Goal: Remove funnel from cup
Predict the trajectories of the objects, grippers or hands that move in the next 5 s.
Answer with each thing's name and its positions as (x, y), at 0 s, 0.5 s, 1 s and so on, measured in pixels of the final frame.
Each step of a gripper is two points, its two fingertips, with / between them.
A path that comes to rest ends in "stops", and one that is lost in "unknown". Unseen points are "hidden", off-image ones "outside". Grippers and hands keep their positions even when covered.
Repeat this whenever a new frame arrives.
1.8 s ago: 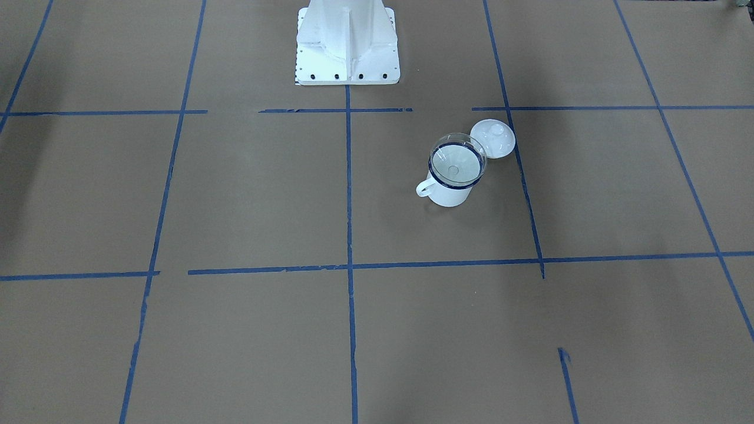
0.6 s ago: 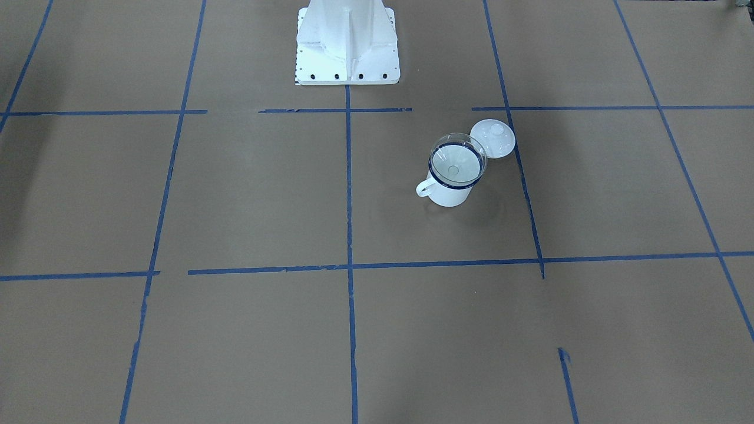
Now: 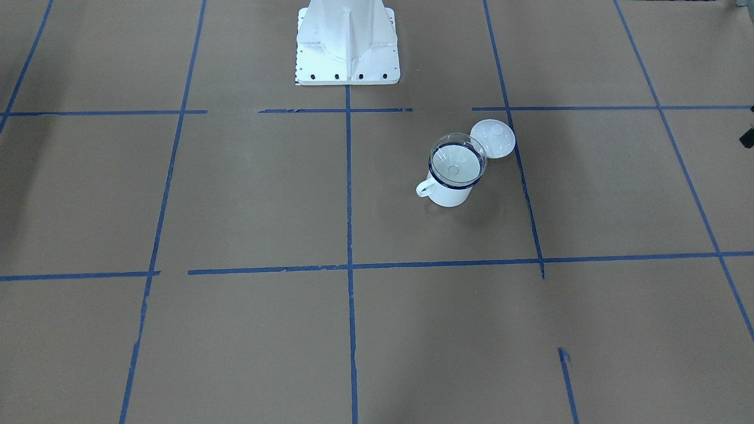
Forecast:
clear plastic funnel: (457, 163) (457, 163) (457, 163) (457, 163) (457, 163) (458, 162) (460, 160) (475, 163) (497, 177) (507, 232) (516, 288)
robot's left gripper: outside/(747, 147) (661, 175)/(615, 172) (518, 170)/(472, 174) (469, 169)/(427, 175) (455, 166)/(414, 171) (438, 171)/(419, 173) (431, 168)/(429, 168) (449, 145)/(447, 145) (468, 186)/(466, 187) (503, 288)/(502, 289) (540, 351)/(540, 352)

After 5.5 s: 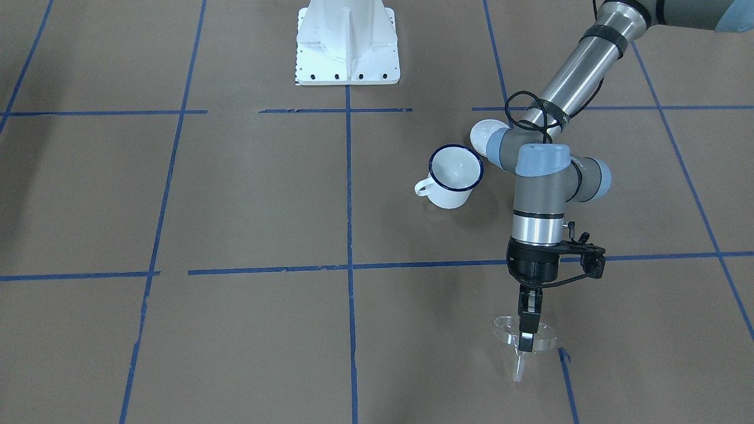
robot's left gripper: (526, 350)/(526, 352) (519, 339)/(517, 350) (520, 297)/(501, 310) (515, 220)/(476, 225) (531, 135)/(487, 137) (526, 112)/(487, 114) (518, 122)/(483, 125) (517, 128)/(483, 131) (509, 131)/(482, 134) (507, 132)/(483, 134) (501, 133)/(487, 134)

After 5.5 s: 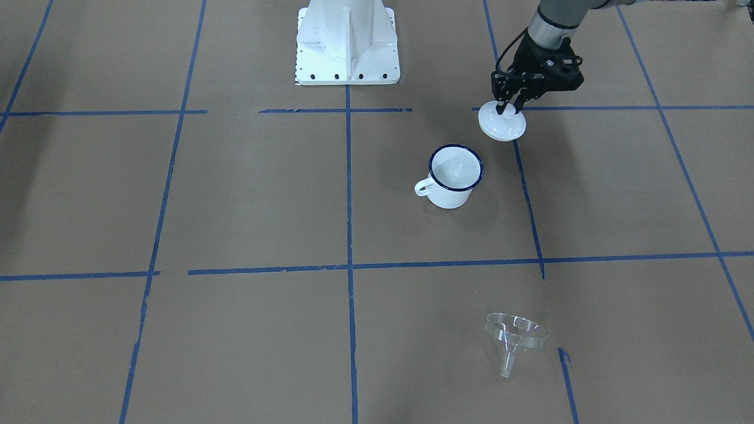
white round lid: (502, 120) (487, 135) (473, 151) (458, 166) stops
robot's left gripper: (513, 114)/(499, 115) (514, 86)/(498, 87) (467, 122)/(451, 125) (467, 157)/(451, 160) stops

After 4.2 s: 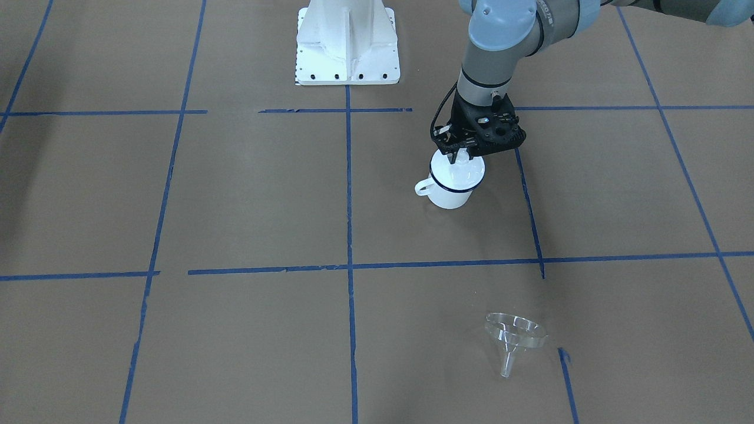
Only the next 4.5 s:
robot's left gripper: (468, 159)/(452, 163) (467, 160)/(451, 163) (468, 161)/(452, 165) (478, 154)/(441, 162) (532, 144)/(486, 145) (676, 151)/(625, 145) outside/(749, 137) outside outside outside

